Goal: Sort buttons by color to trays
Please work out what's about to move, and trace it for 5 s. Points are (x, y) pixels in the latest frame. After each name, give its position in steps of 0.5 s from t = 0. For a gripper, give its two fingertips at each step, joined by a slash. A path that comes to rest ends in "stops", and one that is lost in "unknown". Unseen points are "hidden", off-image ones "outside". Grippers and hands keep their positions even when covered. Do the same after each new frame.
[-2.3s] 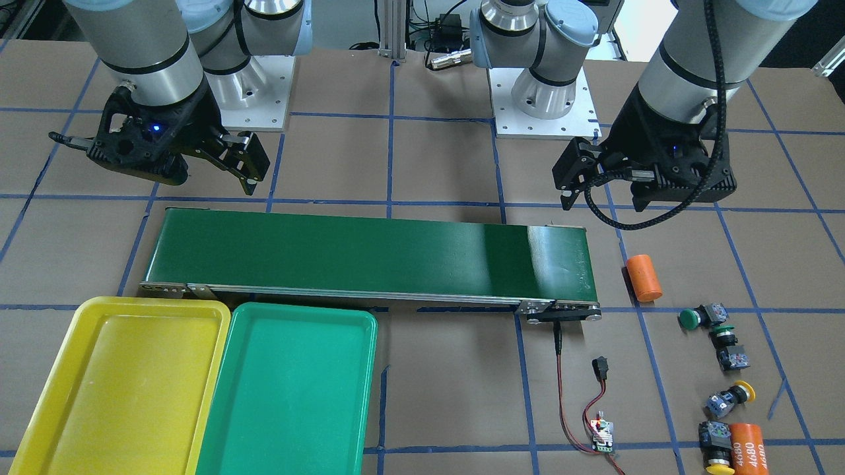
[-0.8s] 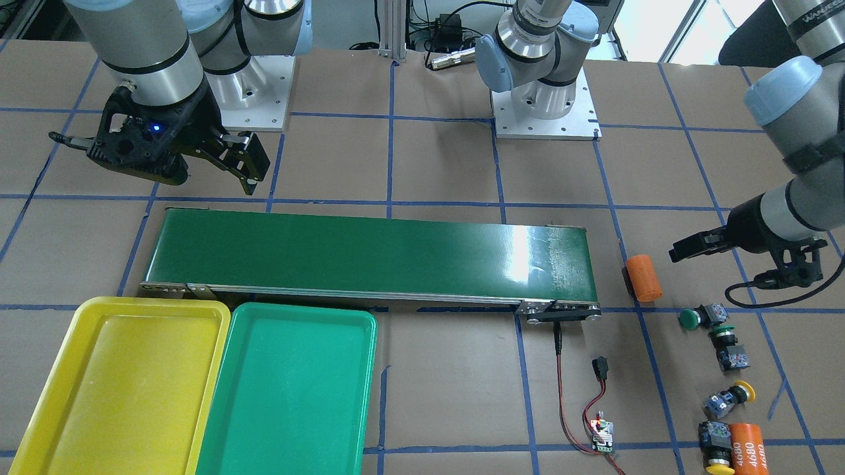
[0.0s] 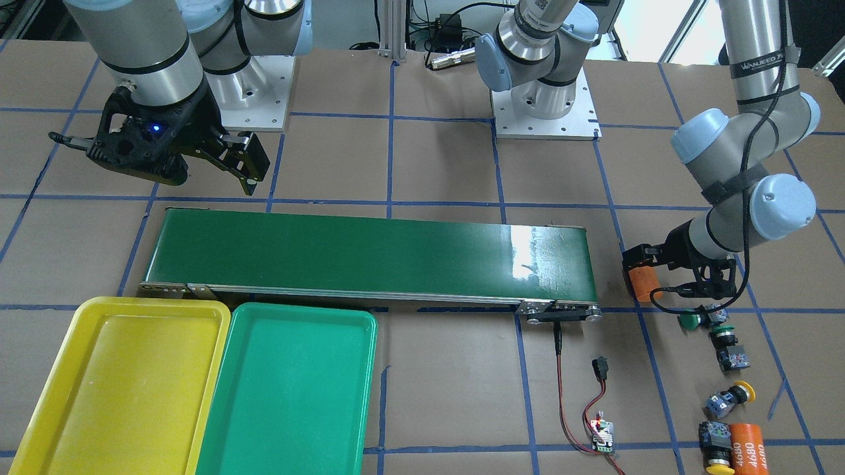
plain orange cylinder: (643, 280) (647, 276) (651, 273) (634, 268) (557, 260) (537, 258) (525, 257) (515, 256) (505, 256) (496, 255) (486, 255)
robot's left gripper: (665, 266)/(624, 267) (659, 276)/(621, 276) (653, 273)/(632, 278) (640, 264)/(623, 279) (557, 255)/(548, 276) (538, 243)/(530, 266) (607, 254)/(582, 293) (730, 349)/(685, 371) (807, 431)/(751, 427) (778, 449)/(726, 436) (785, 455)/(734, 440)

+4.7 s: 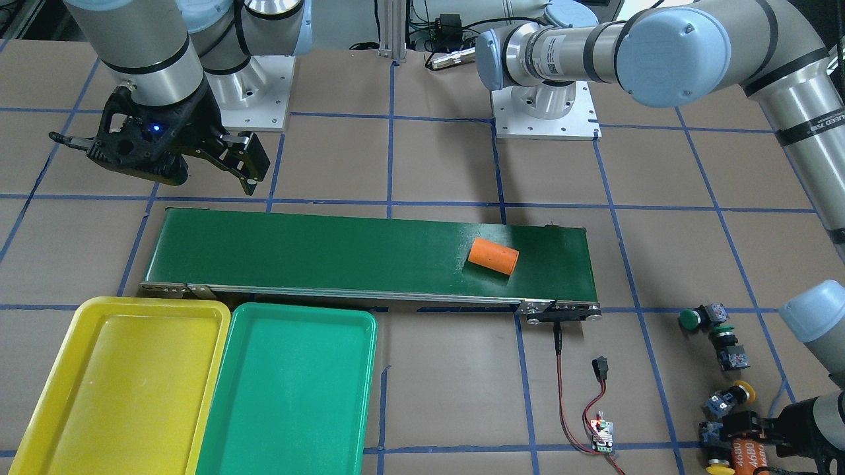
plain orange cylinder: (492, 255) (483, 255) (474, 254) (465, 254) (456, 253) (447, 253) (437, 253) (428, 253) (418, 252) (410, 252) (400, 251)
orange cylinder with white print: (749, 450) (753, 452) (758, 452) (765, 446) (747, 413) (693, 347) (644, 304) (600, 284) (555, 265) (527, 253) (518, 252)
robot's left gripper: (776, 450)/(725, 436) (788, 456)/(736, 442) (786, 452)/(739, 440) (775, 453)/(749, 446) (776, 412)/(750, 406) (711, 335)/(688, 316) (623, 290)/(604, 268) (563, 277)/(548, 256) (548, 262)/(533, 242) (566, 269)/(532, 236) (652, 312)/(603, 277)

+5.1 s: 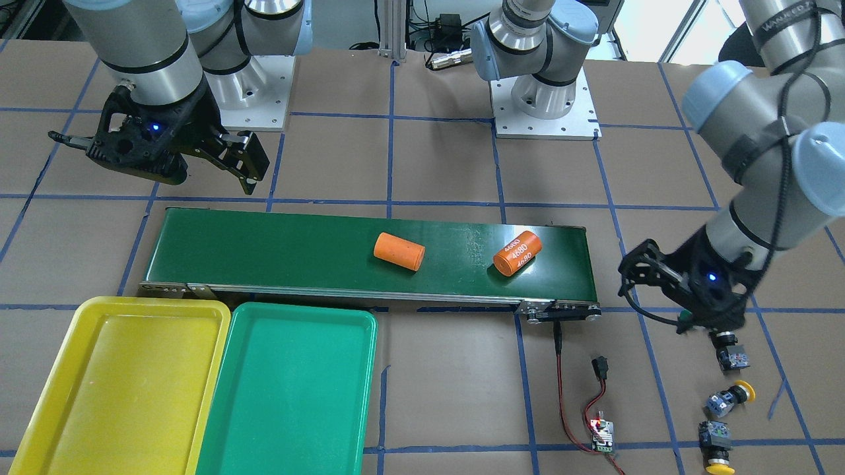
plain orange cylinder: (399, 251) (389, 251) (381, 250) (372, 249) (363, 249) (353, 249) (344, 248) (334, 247) (325, 246) (316, 245) (307, 244)
orange cylinder with white print: (516, 252) (508, 252) (499, 252) (491, 251) (482, 251) (472, 251) (462, 251) (453, 250) (444, 250) (435, 249) (426, 249)
yellow push button: (717, 447) (717, 447) (717, 447) (721, 449) (726, 451) (683, 400) (633, 342) (596, 305) (563, 278) (535, 257) (526, 257)
robot's left gripper: (672, 327)/(620, 293) (739, 401)/(686, 389) (738, 430)/(691, 432) (728, 434)/(686, 438) (728, 432)/(699, 435) (712, 413)/(691, 415) (639, 333)/(618, 335) (577, 268)/(556, 270) (547, 249)/(528, 252) (556, 244)/(525, 248) (649, 287)/(596, 283)

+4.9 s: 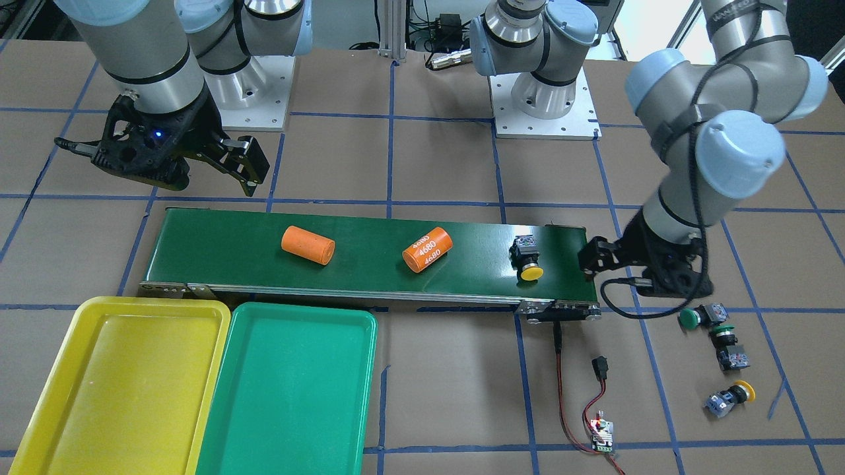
plain orange cylinder: (308, 244) (298, 244) (288, 244) (279, 243) (269, 243) (259, 243) (249, 242) (240, 241) (233, 240) (221, 239) (211, 238)
orange cylinder with white print: (426, 249) (418, 248) (409, 248) (399, 248) (389, 248) (380, 247) (370, 247) (362, 246) (354, 246) (342, 245) (333, 245)
yellow push button: (527, 257) (518, 257) (509, 257) (500, 256) (491, 256) (481, 256) (472, 256) (464, 256) (456, 255) (444, 255) (435, 254)
yellow push button: (730, 398) (730, 398) (730, 398) (730, 397) (728, 390) (695, 358) (606, 294) (558, 269) (529, 262) (511, 258) (500, 257)
robot's left gripper: (637, 277)/(584, 276) (752, 384)/(694, 360) (763, 420)/(712, 383) (746, 412)/(704, 378) (730, 406)/(710, 390) (696, 364)/(679, 357) (604, 289)/(587, 289) (545, 258)/(529, 258) (527, 258)/(511, 257) (585, 268)/(541, 267) (719, 300)/(666, 290)

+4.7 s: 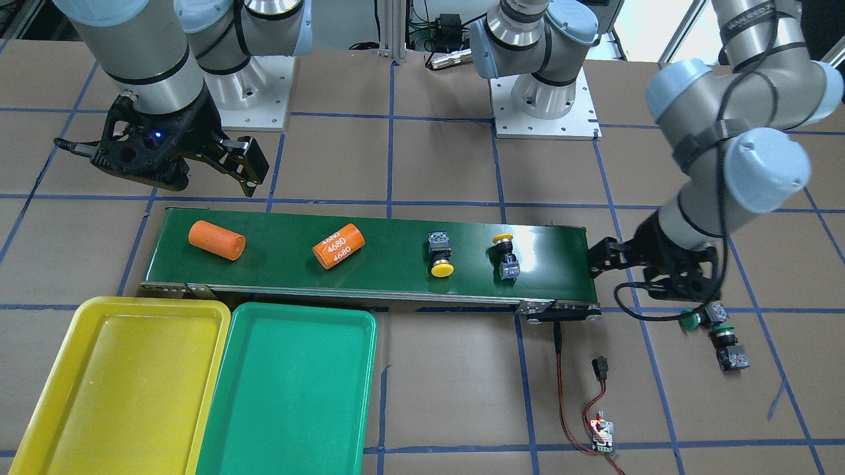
plain orange cylinder: (216, 239) (208, 238) (200, 238) (190, 237) (177, 237) (168, 236) (159, 235) (144, 234) (129, 234) (114, 234) (112, 235)
orange cylinder with white print: (338, 245) (331, 245) (323, 244) (313, 244) (300, 244) (290, 243) (282, 243) (273, 242) (265, 242) (257, 241) (247, 241)
yellow push button: (440, 255) (432, 254) (425, 254) (415, 253) (403, 253) (393, 253) (385, 252) (376, 252) (368, 251) (360, 251) (350, 251)
yellow push button: (506, 257) (497, 256) (489, 255) (478, 255) (465, 255) (456, 254) (448, 253) (440, 253) (431, 252) (423, 252) (415, 252)
green push button: (727, 348) (727, 348) (727, 348) (727, 348) (727, 348) (679, 328) (624, 304) (588, 288) (553, 272) (517, 256) (507, 255)
robot's left gripper: (636, 276)/(587, 273) (750, 317)/(696, 309) (757, 337)/(711, 342) (753, 346)/(710, 354) (737, 343)/(707, 349) (722, 341)/(705, 343) (631, 299)/(611, 299) (563, 255)/(545, 255) (544, 250)/(521, 250) (664, 272)/(613, 266) (744, 294)/(695, 270)

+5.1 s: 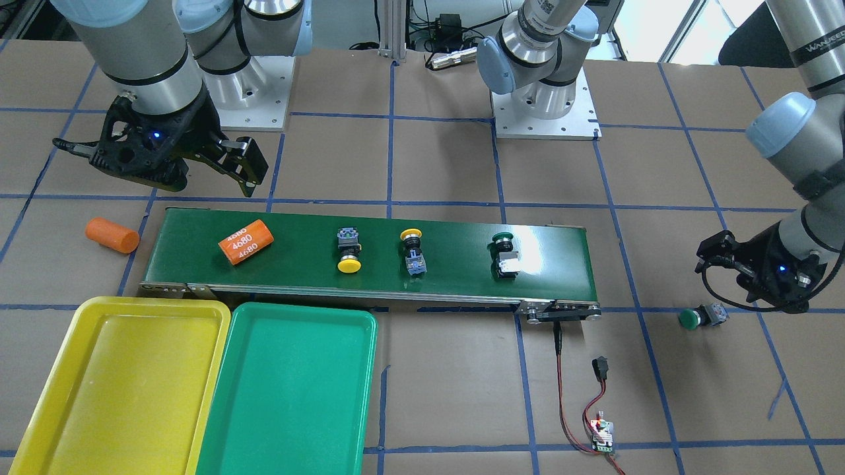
orange cylinder with white print: (246, 241) (236, 241) (227, 240) (220, 241) (213, 241) (207, 242) (198, 244) (189, 245) (181, 246) (173, 247) (165, 248)
yellow push button: (349, 251) (339, 250) (330, 250) (322, 249) (314, 248) (307, 248) (297, 248) (288, 248) (280, 247) (272, 247) (264, 248)
yellow push button: (413, 252) (404, 251) (395, 251) (387, 251) (379, 251) (372, 250) (363, 250) (354, 249) (346, 249) (337, 248) (328, 248)
green push button: (506, 255) (497, 255) (489, 255) (480, 254) (472, 253) (466, 253) (457, 253) (448, 252) (439, 252) (430, 252) (421, 251)
green push button: (702, 317) (702, 317) (702, 317) (703, 315) (704, 313) (664, 301) (599, 283) (535, 264) (518, 259) (509, 257) (500, 256)
robot's left gripper: (745, 297)/(697, 271) (741, 319)/(701, 286) (729, 329)/(693, 296) (717, 328)/(693, 306) (713, 311)/(690, 301) (624, 286)/(598, 285) (555, 260)/(531, 264) (540, 251)/(517, 257) (582, 240)/(531, 249) (616, 215)/(555, 219) (624, 213)/(561, 215)
robot's right gripper: (248, 190)/(185, 176) (243, 189)/(180, 175) (243, 185)/(180, 170) (250, 205)/(190, 190) (261, 222)/(205, 211) (272, 222)/(219, 214) (288, 226)/(235, 219) (292, 235)/(240, 230) (293, 245)/(241, 243) (292, 241)/(244, 240) (278, 240)/(254, 239)

